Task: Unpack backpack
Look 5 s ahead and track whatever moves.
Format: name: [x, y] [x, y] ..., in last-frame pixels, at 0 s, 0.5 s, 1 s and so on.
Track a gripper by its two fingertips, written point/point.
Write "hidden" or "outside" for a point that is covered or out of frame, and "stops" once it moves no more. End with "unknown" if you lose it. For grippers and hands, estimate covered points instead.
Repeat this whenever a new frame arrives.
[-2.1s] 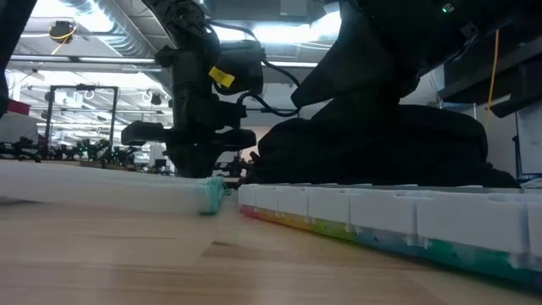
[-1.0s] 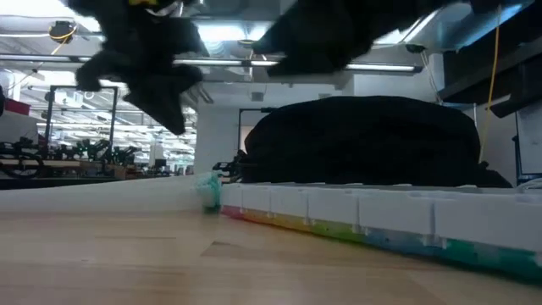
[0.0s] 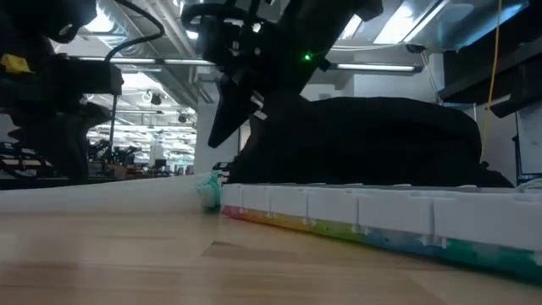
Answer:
white mesh pouch with teal trim: [119, 196] [116, 193] [106, 182] [97, 179] [91, 168] [91, 157] [97, 149] [102, 144] [108, 141] [120, 134] [132, 121]
rainbow weekly pill organizer: [379, 219] [379, 219] [379, 219] [367, 219] stops
robot's left gripper: [86, 180]/[86, 180] [96, 188]/[96, 188] [105, 185]/[105, 185] [111, 181]/[111, 181] [121, 165]/[121, 165] [138, 75]/[137, 75] [129, 58]/[129, 58] [138, 71]/[138, 71] [143, 85]/[143, 85] [131, 104]/[131, 104] [131, 103]/[131, 103]
robot's right gripper: [231, 167]/[213, 137] [210, 172]/[192, 138] [156, 143]/[154, 110] [129, 152]/[131, 116] [121, 123]/[121, 121] [133, 103]/[133, 103] [127, 87]/[127, 86] [132, 81]/[132, 81] [129, 72]/[129, 72] [106, 36]/[106, 36] outside

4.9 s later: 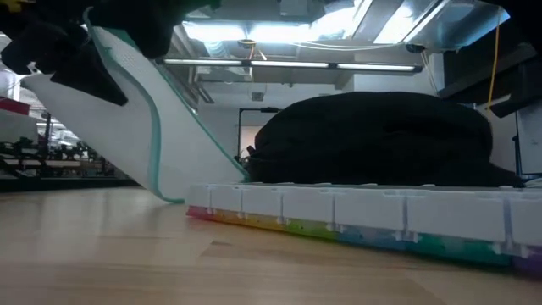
white mesh pouch with teal trim: [127, 120] [154, 124] [173, 133] [167, 135] [153, 133] [154, 135] [158, 136] [155, 139] [145, 141] [141, 142] [138, 148]
robot's left gripper: [130, 104]/[130, 104] [131, 100]/[131, 100] [124, 98]/[124, 98] [132, 37]/[132, 37] [134, 64]/[128, 66] [149, 80]/[148, 94] [152, 89]/[152, 99] [146, 100]/[146, 100] [135, 102]/[135, 102] [132, 97]/[132, 97] [142, 90]/[141, 92]
robot's right gripper: outside outside [158, 63]/[158, 63] [154, 78]/[154, 78] [149, 73]/[149, 73] [148, 75]/[148, 75] [141, 72]/[141, 72] [146, 72]/[147, 70] [163, 112]/[181, 101] [190, 149]/[202, 139] [185, 133]/[186, 132]

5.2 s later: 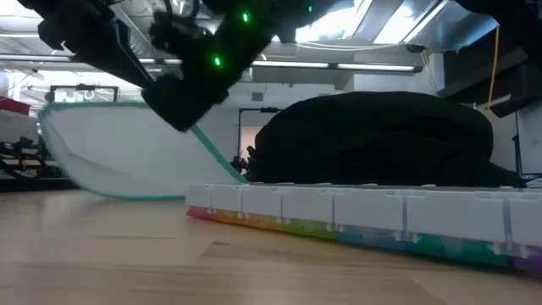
white mesh pouch with teal trim: [137, 151] [120, 127] [130, 130] [135, 135] [140, 134] [148, 128] [149, 131] stops
rainbow weekly pill organizer: [366, 219] [366, 219] [366, 219] [366, 219] [366, 219] [366, 219] [366, 219] [366, 218] [348, 218] [318, 208] [292, 148]
robot's left gripper: [152, 82]/[149, 85] [153, 84]/[150, 88] [153, 92]/[153, 94] [164, 80]/[164, 80] [160, 93]/[160, 93] [166, 80]/[166, 80] [167, 89]/[168, 89] [169, 95]/[169, 95] stops
robot's right gripper: [174, 113]/[174, 113] [161, 75]/[161, 75] [154, 68]/[154, 68] [161, 66]/[161, 66] [171, 53]/[176, 49] [239, 53]/[241, 50] [358, 15]/[349, 31] [426, 146]/[387, 149] [412, 246]/[386, 218] [404, 243]/[382, 219] [358, 151]/[345, 144]

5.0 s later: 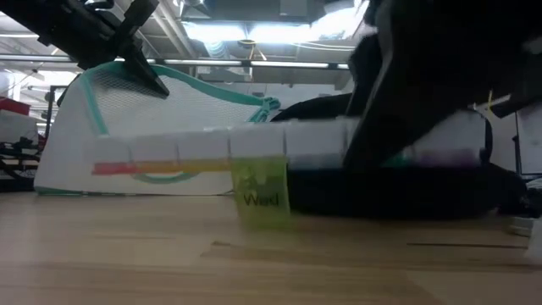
rainbow weekly pill organizer: [292, 148] [262, 119] [232, 91] [208, 104] [183, 109] [177, 143] [176, 183] [174, 191] [174, 191] [171, 191] [169, 191]
robot's left gripper: [169, 94]/[169, 93] [169, 93]/[169, 93] [169, 93]/[169, 93] [170, 92]/[170, 92] [170, 91]/[170, 91] [170, 92]/[170, 92] [169, 92]/[170, 92] [169, 92]/[170, 92] [169, 92]/[170, 92] [168, 98]/[168, 98] [168, 108]/[168, 108]
robot's right gripper: [358, 151]/[345, 144] [305, 6]/[301, 37] [261, 77]/[274, 93] [210, 69]/[236, 93] [178, 97]/[208, 114] [171, 125]/[207, 137] [152, 119]/[195, 137] [153, 76]/[173, 88] [141, 154]/[142, 154] [160, 159]/[160, 159] [179, 163]/[180, 163]

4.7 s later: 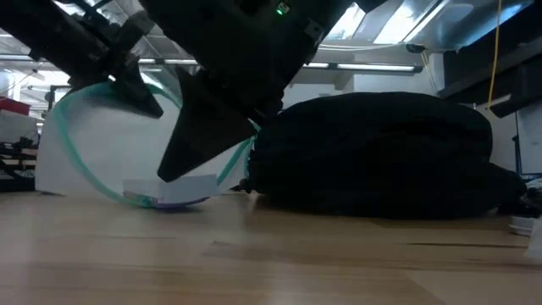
rainbow weekly pill organizer: [170, 191] [168, 191] [165, 191] [167, 190] [169, 189] [167, 189] [153, 187] [169, 189] stops
black backpack: [376, 156] [376, 156] [376, 156] [375, 156] [375, 157] [372, 157] [361, 157] stops
robot's left gripper: [163, 113]/[163, 113] [168, 108]/[168, 108] stops
robot's right gripper: [166, 160]/[166, 160] [180, 164]/[180, 164] [168, 167]/[168, 167] [170, 162]/[170, 162] [180, 161]/[180, 161] [232, 159]/[232, 159] [168, 159]/[168, 159] [134, 150]/[134, 150] [202, 151]/[204, 146] [187, 169]/[187, 160] [187, 165]/[187, 163]

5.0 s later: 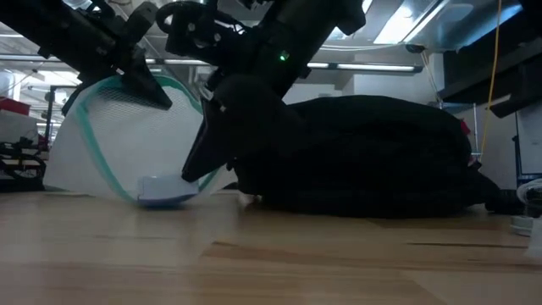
rainbow weekly pill organizer: [169, 189] [166, 191] [157, 187] [160, 187] [163, 187] [166, 187] [166, 187] [163, 190] [139, 189] [115, 188] [115, 190]
robot's right gripper: [187, 165]/[187, 163] [186, 168]/[186, 168] [177, 161]/[177, 161] [135, 121]/[135, 121] [143, 137]/[143, 137] [190, 118]/[175, 101] [191, 133]/[149, 93] [195, 168]/[147, 139] [162, 169]/[114, 136] [126, 163]/[88, 123] [71, 133]/[54, 93]

